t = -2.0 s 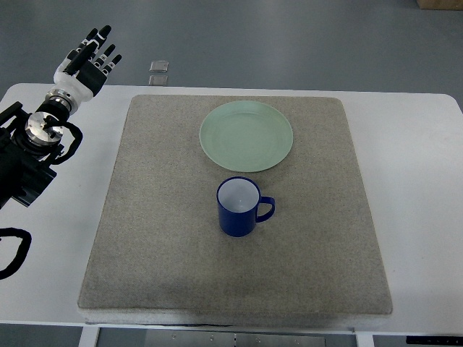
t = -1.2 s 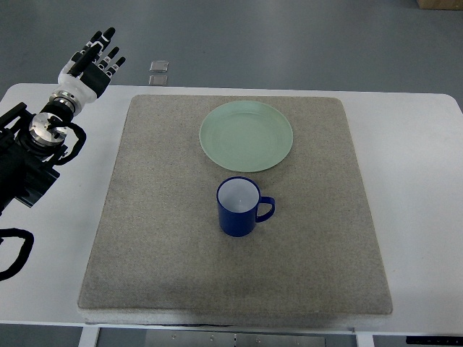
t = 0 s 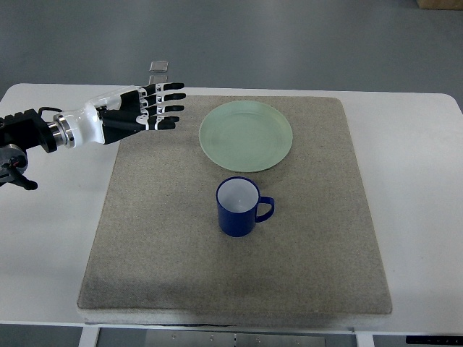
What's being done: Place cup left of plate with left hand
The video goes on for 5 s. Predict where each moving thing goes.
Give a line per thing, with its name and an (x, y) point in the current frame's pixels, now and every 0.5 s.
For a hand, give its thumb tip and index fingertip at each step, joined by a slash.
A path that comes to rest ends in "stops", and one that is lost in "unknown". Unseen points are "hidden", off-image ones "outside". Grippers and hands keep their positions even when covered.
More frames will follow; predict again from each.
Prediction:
blue mug with white interior: (242, 207) (242, 207) (242, 207) (242, 207) (242, 207) (242, 207) (242, 207) (243, 208) (244, 209) (231, 195) (196, 157)
black and white robot hand: (174, 126)/(183, 85) (176, 176)/(200, 128) (188, 193)/(212, 143) (199, 210)/(223, 159) (213, 220)/(236, 168) (228, 219)/(251, 167) (237, 224)/(260, 171) (242, 225)/(263, 177) (245, 221)/(265, 184) (235, 203)/(251, 173) (203, 162)/(211, 131)

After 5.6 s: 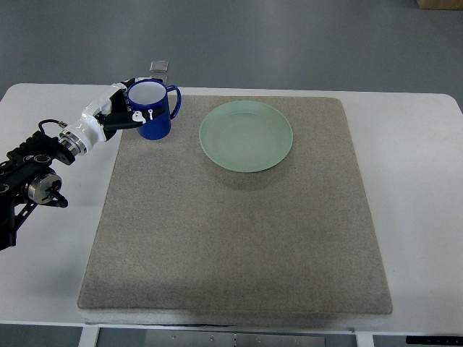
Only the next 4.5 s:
blue mug with white interior: (153, 109) (150, 116) (147, 122) stops
black and white robot hand: (163, 111)/(161, 80) (161, 116)/(158, 86) (159, 121)/(154, 93) (145, 106)/(134, 74) (127, 85)/(109, 49) (104, 52)/(83, 23) (85, 15)/(63, 0) (113, 3)/(90, 0) (125, 11)/(103, 3) (119, 13)/(96, 6)

